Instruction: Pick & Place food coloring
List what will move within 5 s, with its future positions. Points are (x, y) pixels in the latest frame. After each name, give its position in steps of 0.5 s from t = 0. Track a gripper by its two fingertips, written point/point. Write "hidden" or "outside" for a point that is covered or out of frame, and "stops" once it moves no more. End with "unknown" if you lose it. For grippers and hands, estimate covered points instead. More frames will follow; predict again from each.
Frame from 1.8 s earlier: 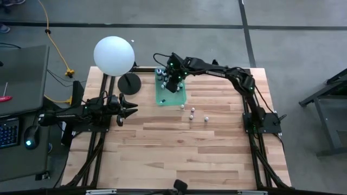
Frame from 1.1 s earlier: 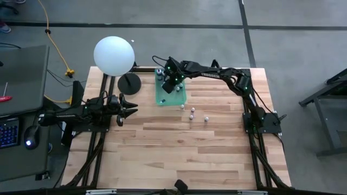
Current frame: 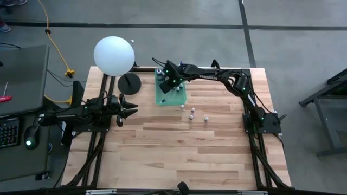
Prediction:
robot's right gripper: (168, 86)/(169, 85) (167, 86)/(170, 85) (166, 86)/(168, 85) (167, 84)/(169, 82) (193, 94)/(195, 92) (209, 104)/(210, 102) (208, 118)/(209, 115) (207, 121)/(208, 116) (206, 119)/(207, 113) (207, 122)/(207, 117) (205, 123)/(206, 117)

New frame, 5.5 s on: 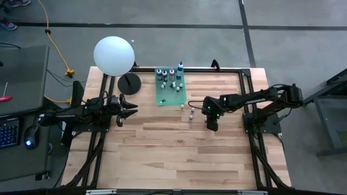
small food coloring bottle: (206, 120) hidden hidden hidden hidden hidden hidden hidden hidden hidden (168, 90)
robot's right gripper: (205, 122)/(206, 119) (205, 122)/(205, 120) (199, 115)/(200, 113) (186, 96)/(186, 93) (167, 87)/(168, 85) (166, 90)/(167, 88) (167, 88)/(169, 87) (166, 89)/(169, 87) (167, 88)/(169, 86) (177, 90)/(179, 87) (189, 102)/(190, 99)

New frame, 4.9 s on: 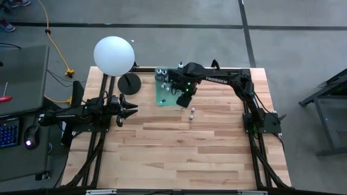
robot's right gripper: (189, 100)/(191, 97) (194, 109)/(197, 104) (191, 112)/(195, 107) (191, 111)/(194, 107) (192, 111)/(195, 107) (192, 110)/(194, 109) (193, 111)/(194, 109) (193, 104)/(194, 102) (185, 92)/(186, 91) (177, 81)/(178, 79) (173, 84)/(174, 83)

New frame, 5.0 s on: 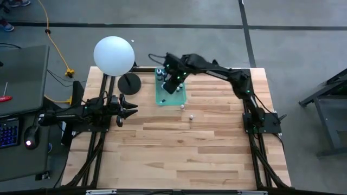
robot's right gripper: (173, 84)/(174, 83) (172, 93)/(174, 92) (171, 95)/(173, 94) (173, 92)/(174, 91) (172, 92)/(175, 91) (172, 92)/(175, 91) (172, 87)/(174, 86) (176, 92)/(179, 90) (183, 101)/(185, 99) (188, 108)/(190, 106) (185, 109)/(188, 107)

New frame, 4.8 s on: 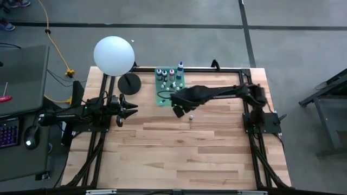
robot's right gripper: (187, 108)/(190, 106) (187, 111)/(190, 110) (191, 118)/(193, 116) (191, 121)/(195, 115) (188, 121)/(193, 115) (190, 122)/(195, 116) (189, 119)/(192, 115) (189, 118)/(191, 114) (190, 117)/(191, 116) (189, 118)/(190, 117) (188, 110)/(189, 109)

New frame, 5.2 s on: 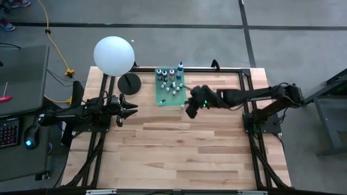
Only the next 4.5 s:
robot's right gripper: (186, 102)/(187, 101) (186, 82)/(187, 81) (170, 88)/(171, 88) (167, 92)/(168, 91) (167, 90)/(168, 89) (167, 92)/(169, 91) (168, 93)/(170, 93) (169, 96)/(170, 95) (167, 97)/(171, 95) (166, 94)/(170, 91)

